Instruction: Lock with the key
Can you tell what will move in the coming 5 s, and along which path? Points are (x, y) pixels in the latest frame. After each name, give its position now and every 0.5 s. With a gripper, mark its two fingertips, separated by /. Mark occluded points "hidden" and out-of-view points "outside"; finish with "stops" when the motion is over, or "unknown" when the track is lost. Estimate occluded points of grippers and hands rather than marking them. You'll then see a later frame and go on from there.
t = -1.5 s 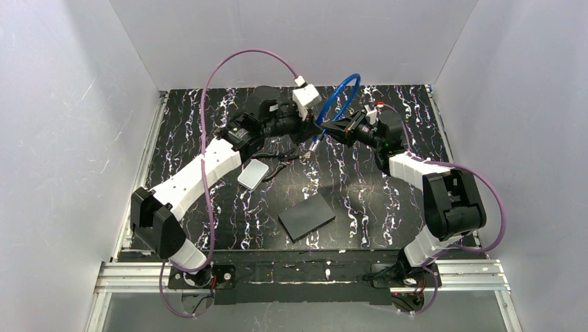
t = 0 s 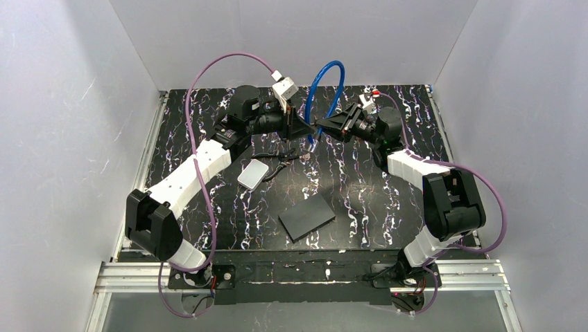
blue cable lock: (323, 104) (319, 99) (317, 87) (327, 82) stops
right gripper: (316, 122)/(318, 127) (317, 117)/(319, 122) (320, 106)/(322, 112) (320, 102)/(323, 108) stops

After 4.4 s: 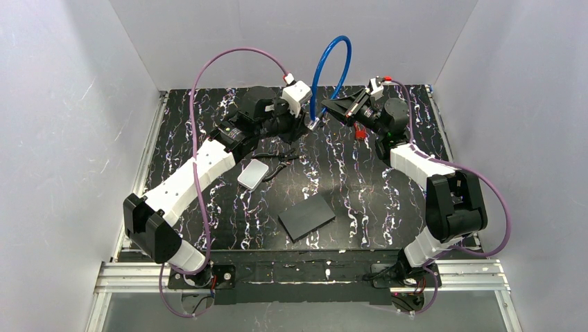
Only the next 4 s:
left gripper: (309, 129)/(306, 134) (311, 133)/(308, 138) (310, 133)/(307, 139) (308, 131)/(304, 136) (308, 129)/(305, 133) (310, 130)/(307, 134) (314, 125)/(311, 130) (320, 115)/(317, 120) (320, 112)/(317, 116)

